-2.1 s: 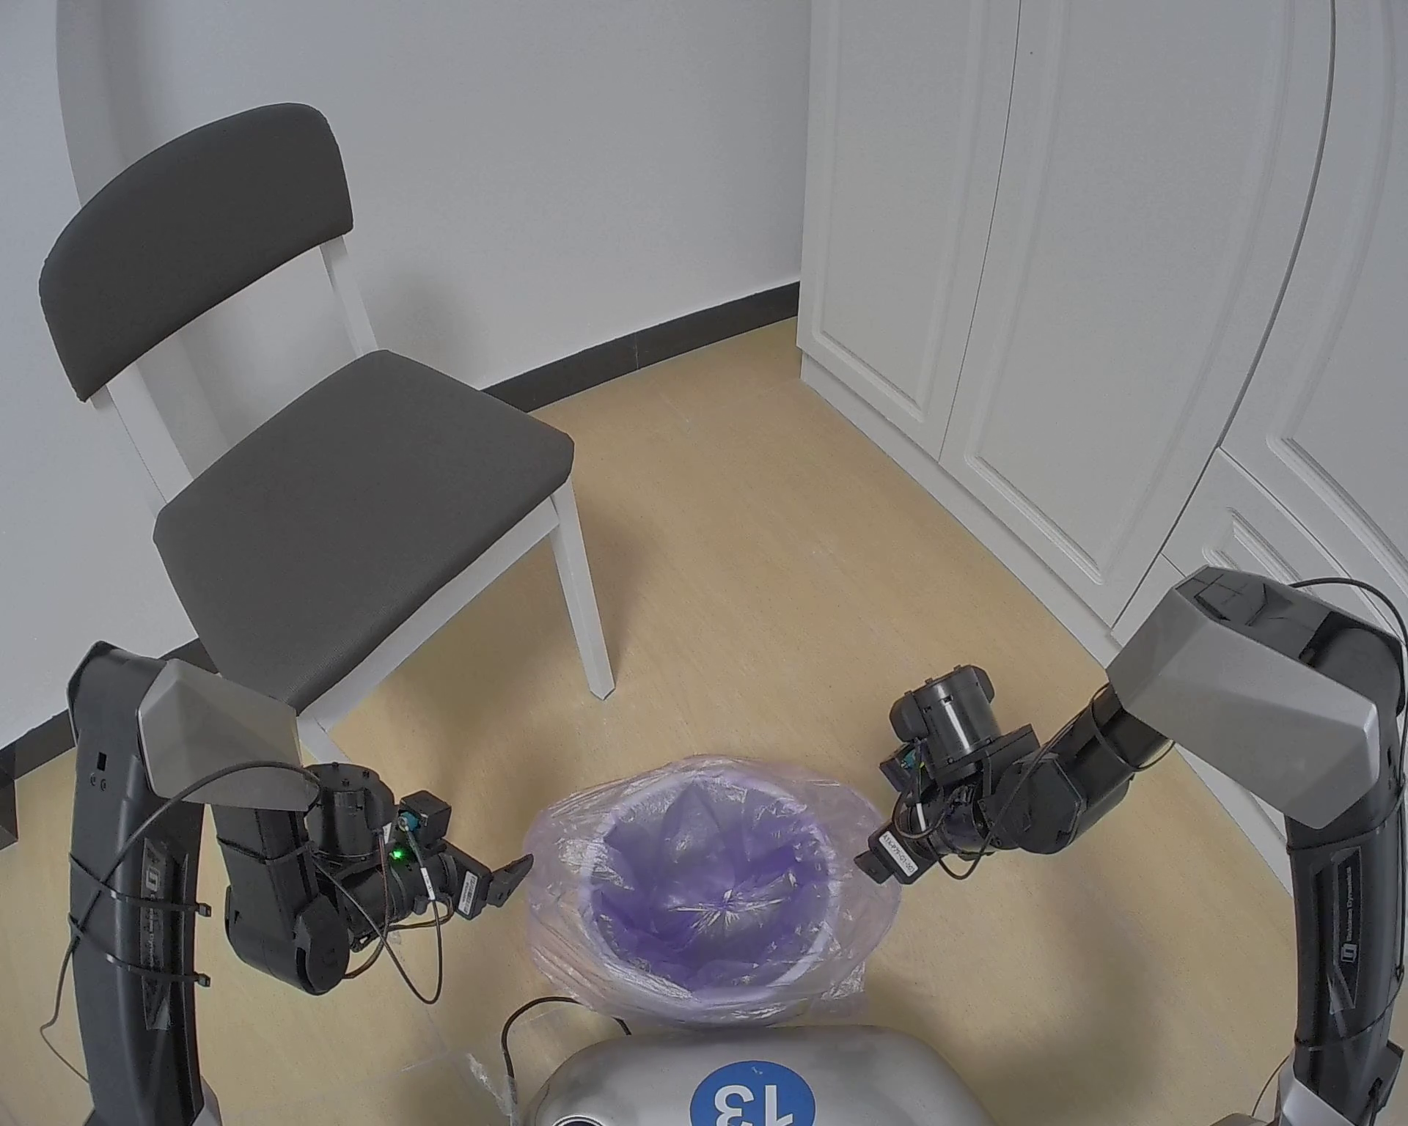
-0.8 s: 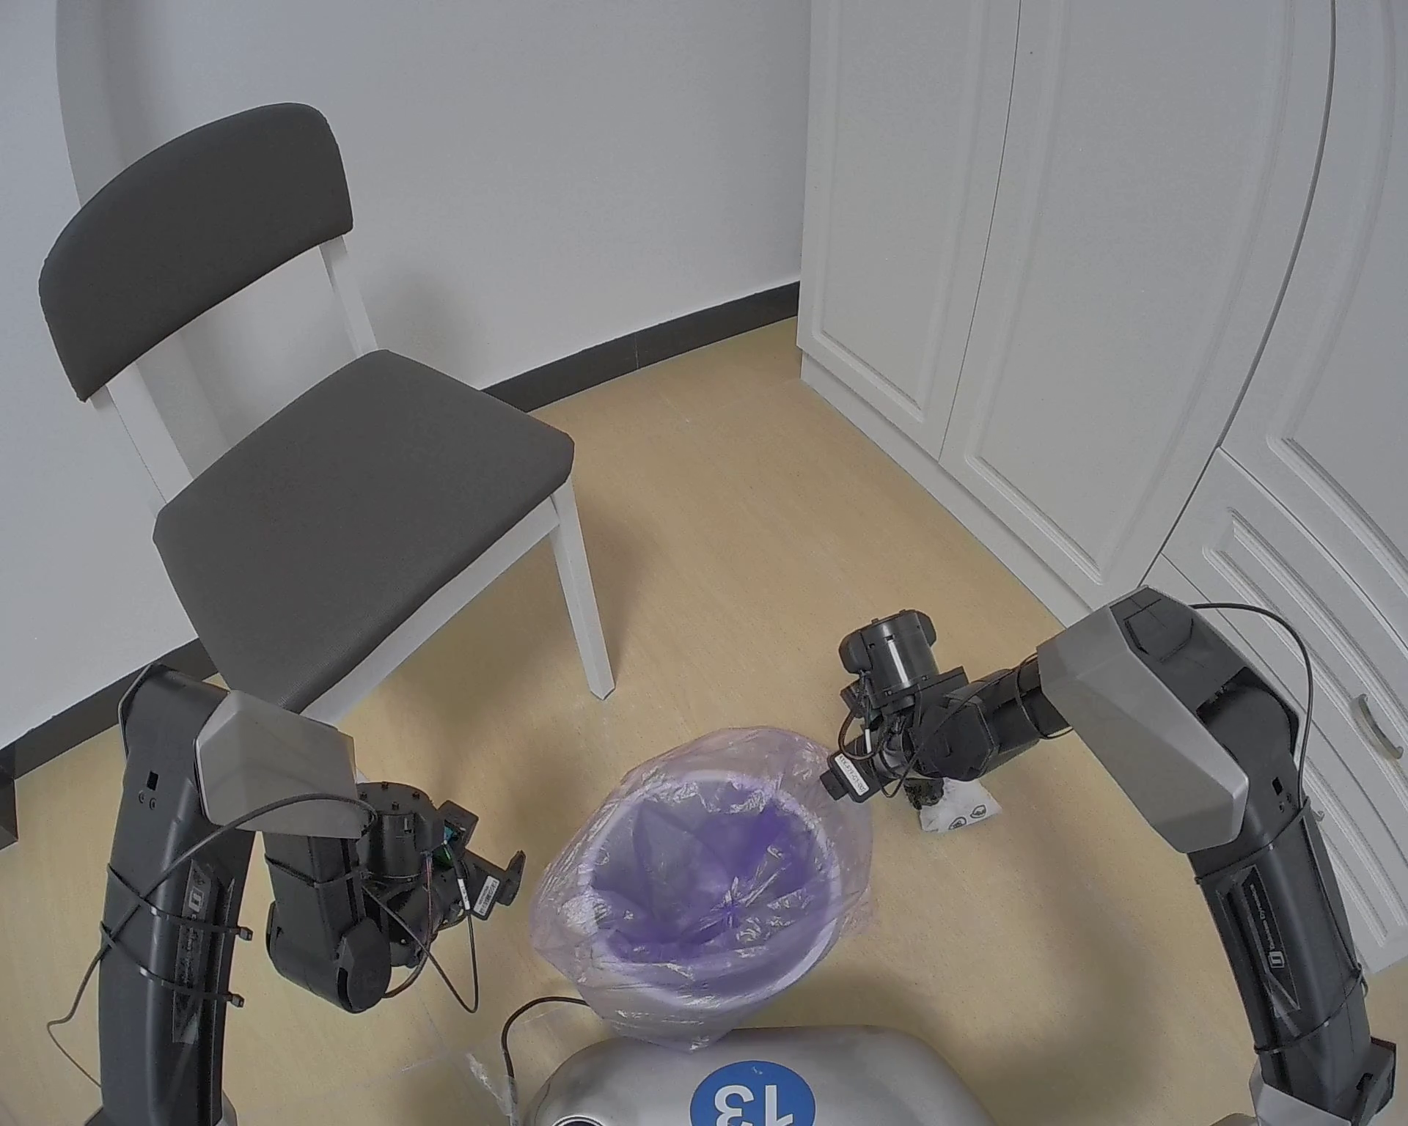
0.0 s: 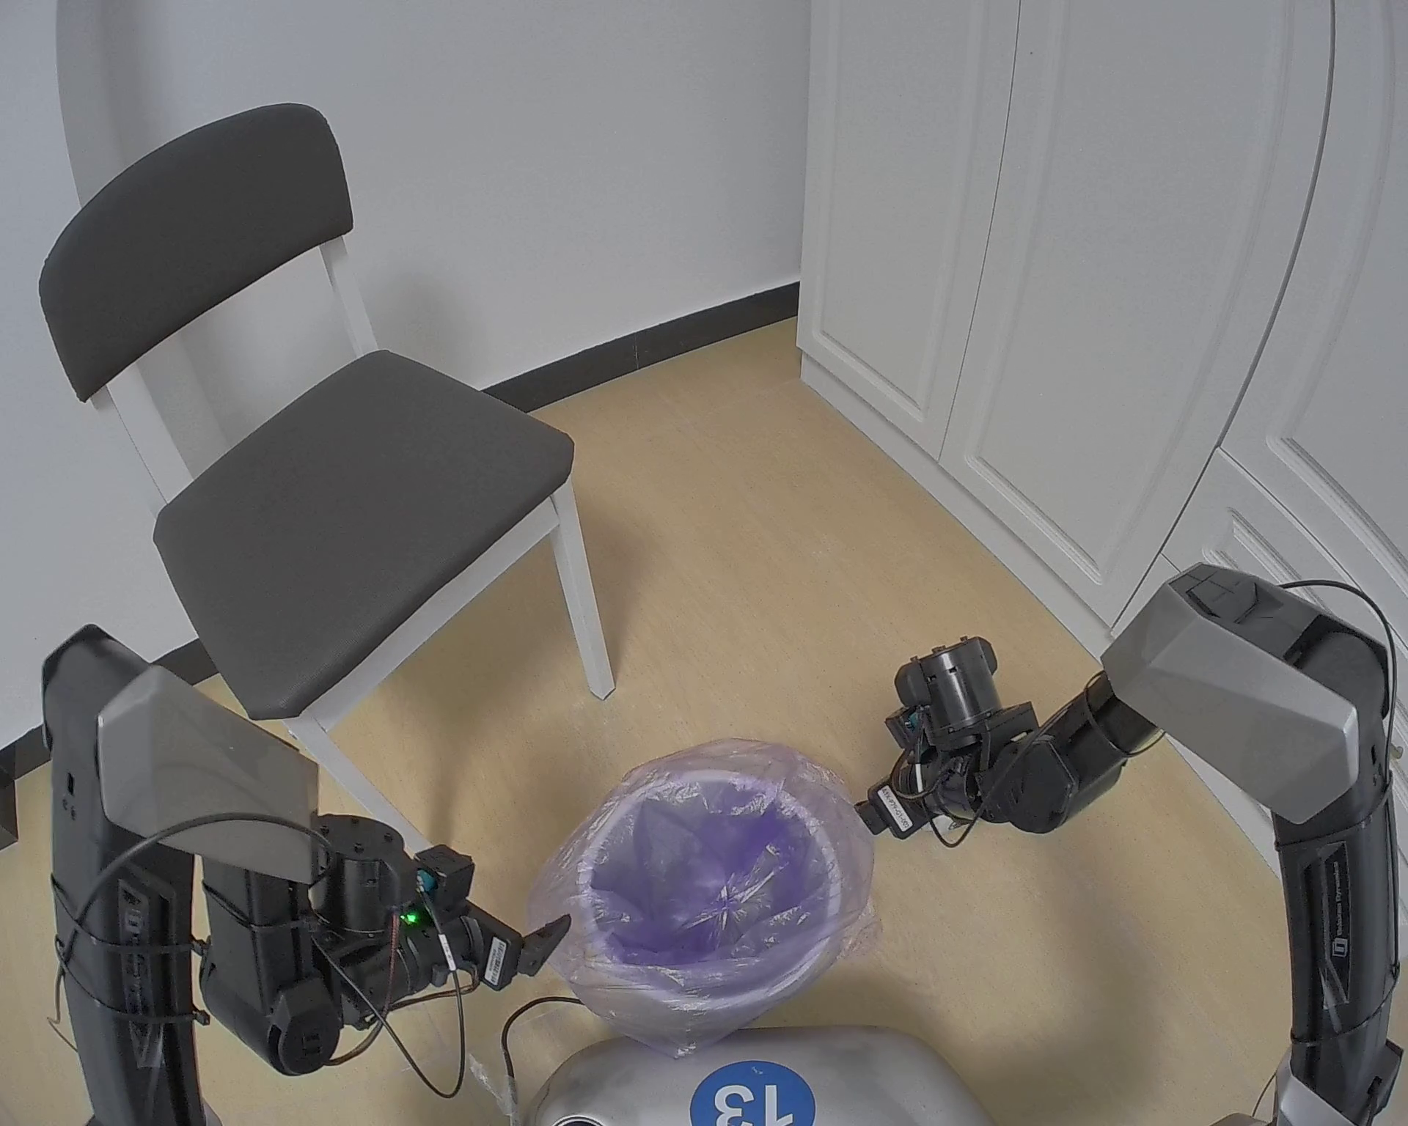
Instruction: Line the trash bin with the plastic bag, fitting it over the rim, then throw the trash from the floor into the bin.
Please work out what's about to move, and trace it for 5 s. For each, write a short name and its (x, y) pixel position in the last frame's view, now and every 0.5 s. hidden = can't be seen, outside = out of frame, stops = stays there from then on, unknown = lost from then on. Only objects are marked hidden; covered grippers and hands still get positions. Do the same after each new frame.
translucent purple plastic bag: (706, 891) (711, 889) (715, 872) (719, 856) (706, 853) (697, 853) (680, 866) (679, 863) (675, 858) (652, 848) (637, 831)
round trash bin: (706, 886) (708, 886) (711, 874) (713, 862) (702, 856) (700, 856) (684, 866) (683, 865) (679, 858) (658, 846) (644, 828)
robot's left gripper: (505, 905) (521, 942) (558, 884) (526, 823) (489, 825) (446, 833) (418, 839) (414, 838) (428, 858) (410, 863) (404, 869)
robot's right gripper: (919, 775) (942, 786) (949, 803) (958, 813) (915, 773) (856, 733) (833, 769) (870, 719) (846, 710) (698, 791) (667, 827)

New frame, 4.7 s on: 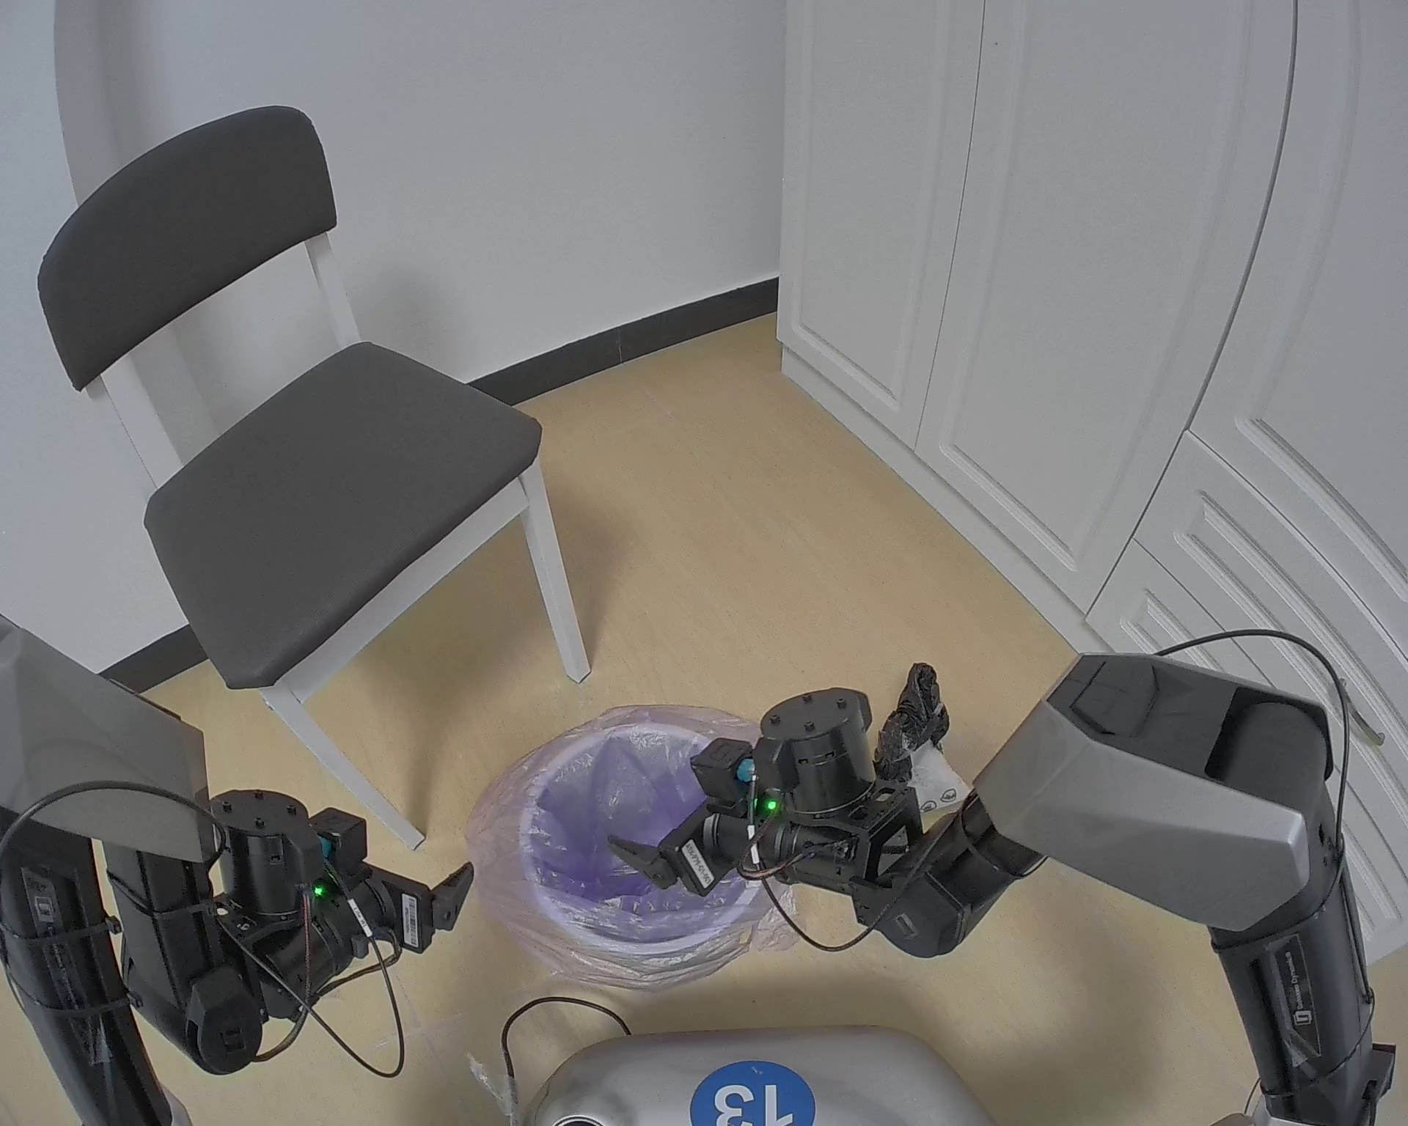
translucent purple plastic bag: (638, 842) (636, 824) (635, 806) (634, 792) (635, 792) (637, 792) (639, 796) (640, 807) (651, 803) (656, 794) (659, 793)
round trash bin: (645, 840) (643, 820) (641, 799) (640, 783) stops
robot's left gripper: (400, 866) (401, 876) (384, 867) (369, 859) stops
robot's right gripper: (674, 805) (663, 831) (656, 802) (658, 812) (650, 847) (649, 857) (640, 901) (669, 920) (717, 895) (785, 829) (821, 807)

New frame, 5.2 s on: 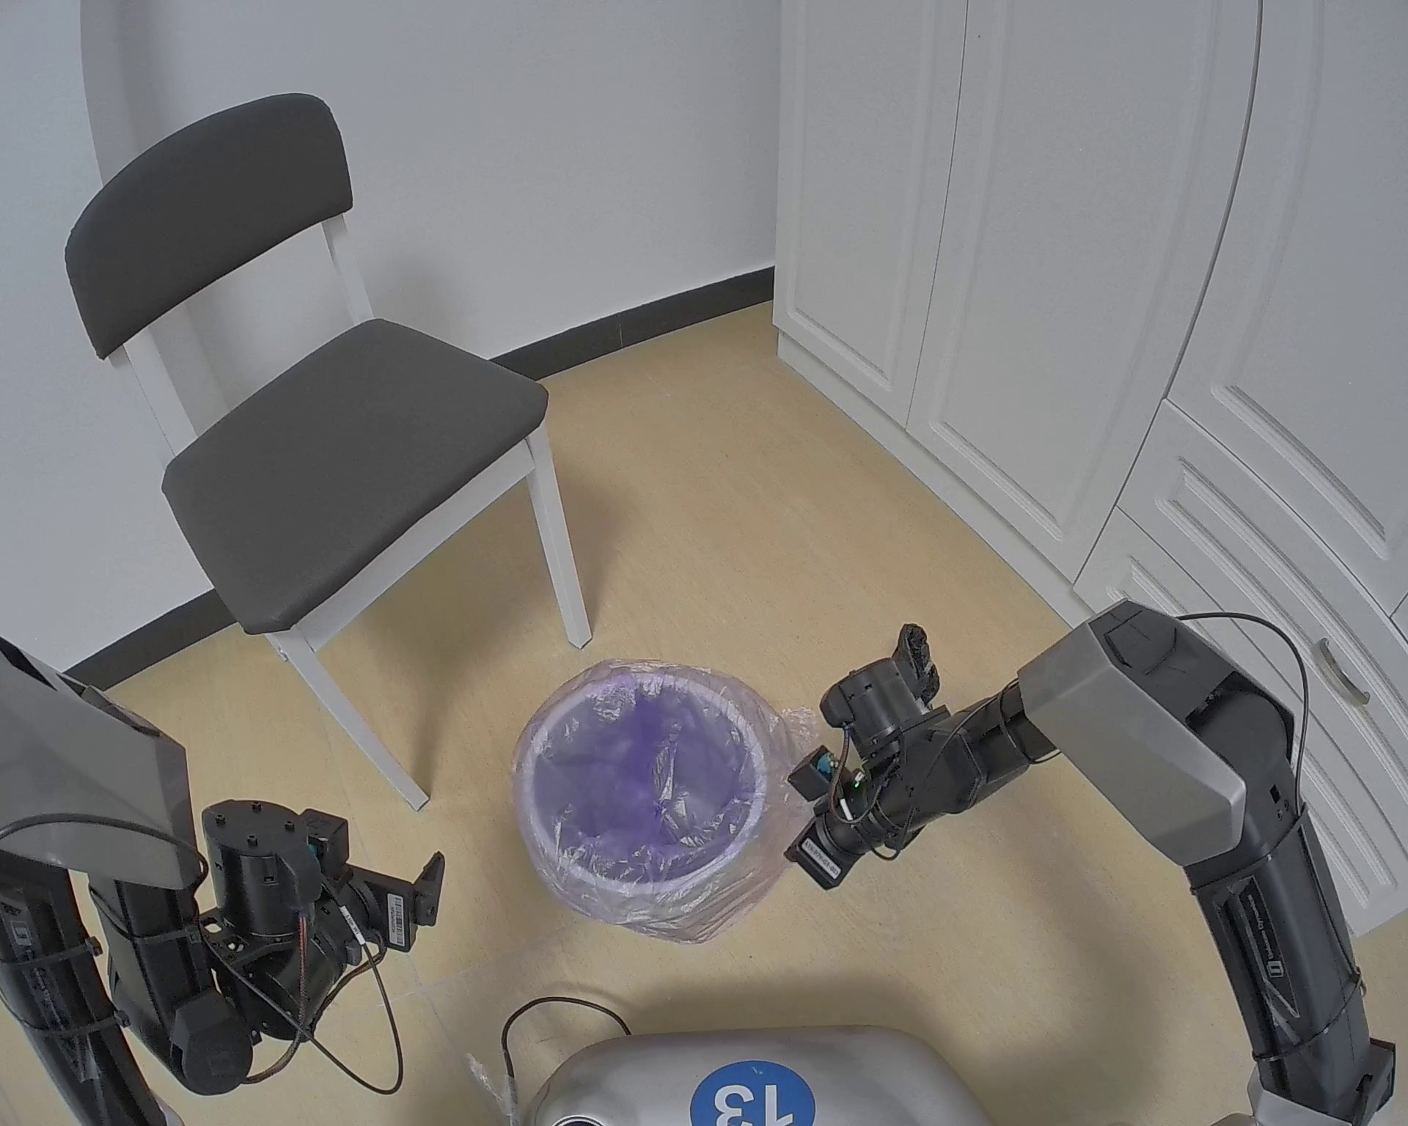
robot's right gripper: (804, 852) (801, 844) (773, 808) (673, 838) (665, 847) (666, 839) (676, 875) (683, 904) (747, 858) (823, 764) (809, 808)

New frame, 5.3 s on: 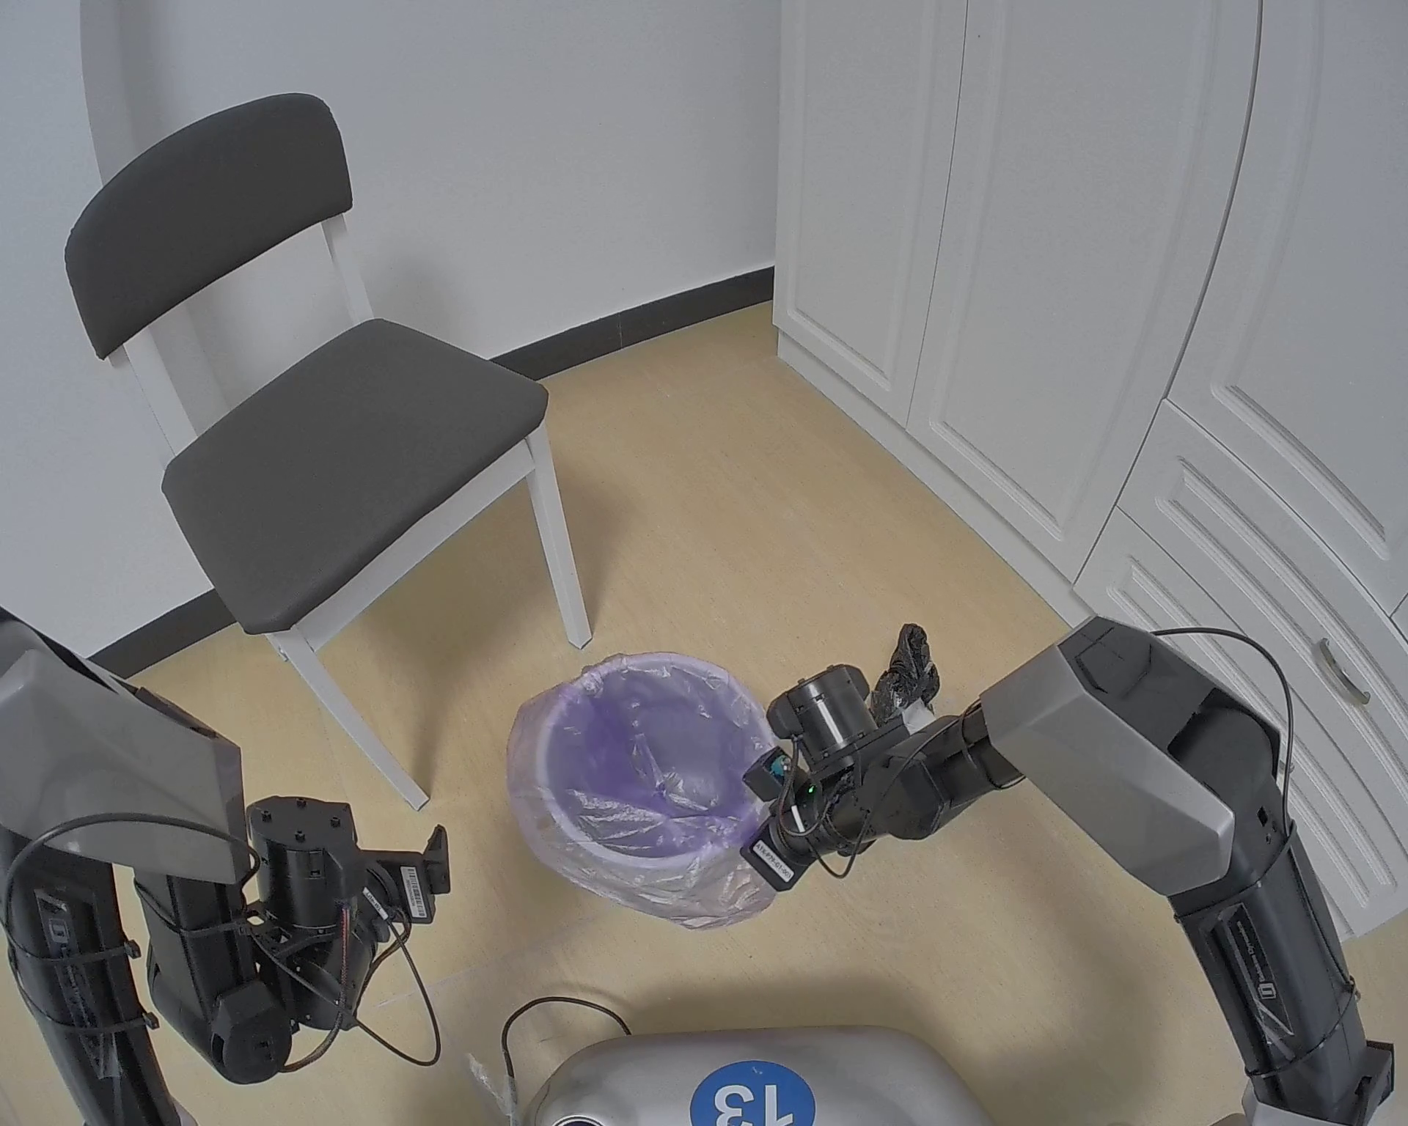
translucent purple plastic bag: (647, 787) (636, 785) (651, 773) (666, 760) (678, 749) stops
round trash bin: (651, 767) (647, 761) (659, 751) (670, 741) (680, 732) stops
robot's left gripper: (375, 845) (376, 844) (379, 843) (389, 846) (404, 859) (441, 836) (546, 781) (623, 675) (645, 696) (654, 720) (637, 733)
robot's right gripper: (766, 840) (738, 838) (794, 759) (803, 775) (809, 781) (826, 779) (857, 769) (882, 759) (897, 753) (905, 746) (910, 741)

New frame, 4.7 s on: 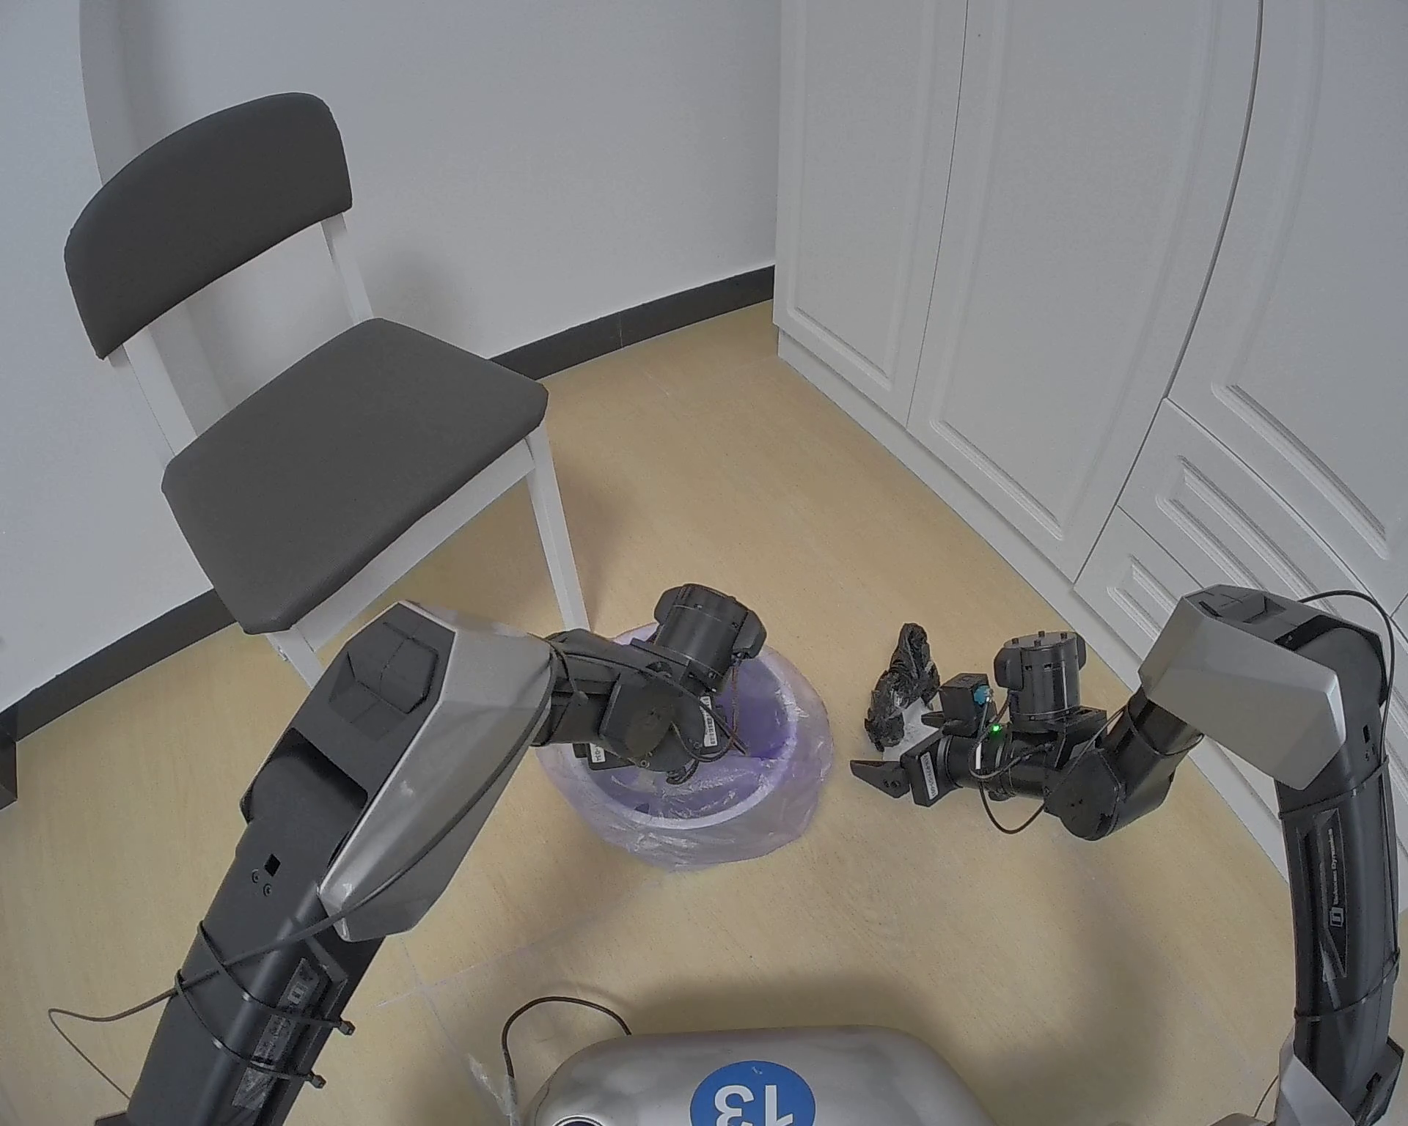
robot's left gripper: (644, 727) (635, 737) (621, 736) (591, 771) (563, 800) (569, 787) (562, 773) (579, 799) (581, 831) (580, 831) (569, 825)
robot's right gripper: (909, 743) (911, 741) (913, 739) (913, 740) (912, 744) (914, 745) (911, 749) (911, 750) (879, 751) (849, 744) (849, 750)

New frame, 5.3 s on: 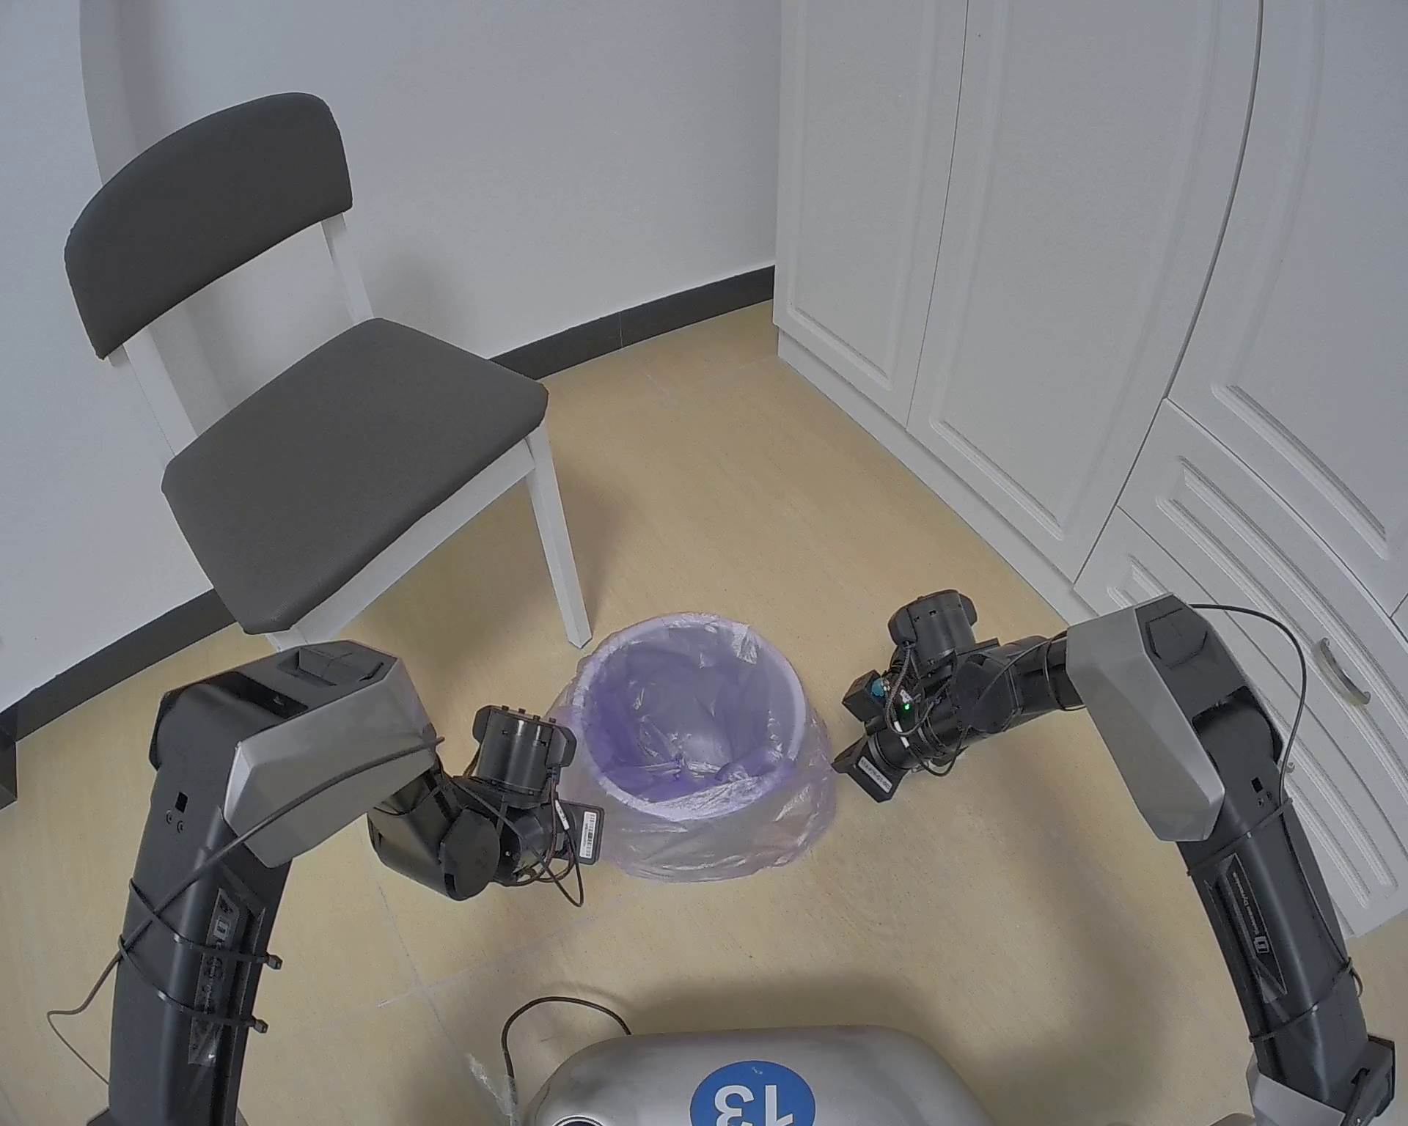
robot's left gripper: (559, 815) (561, 842) (569, 808) (557, 744) (561, 753) (534, 761) (496, 759) (498, 757) (513, 787) (530, 819) (529, 823)
robot's right gripper: (857, 760) (853, 779) (867, 773) (930, 753) (963, 754) (959, 759) (861, 750) (795, 797) (801, 823) (785, 812) (816, 795)

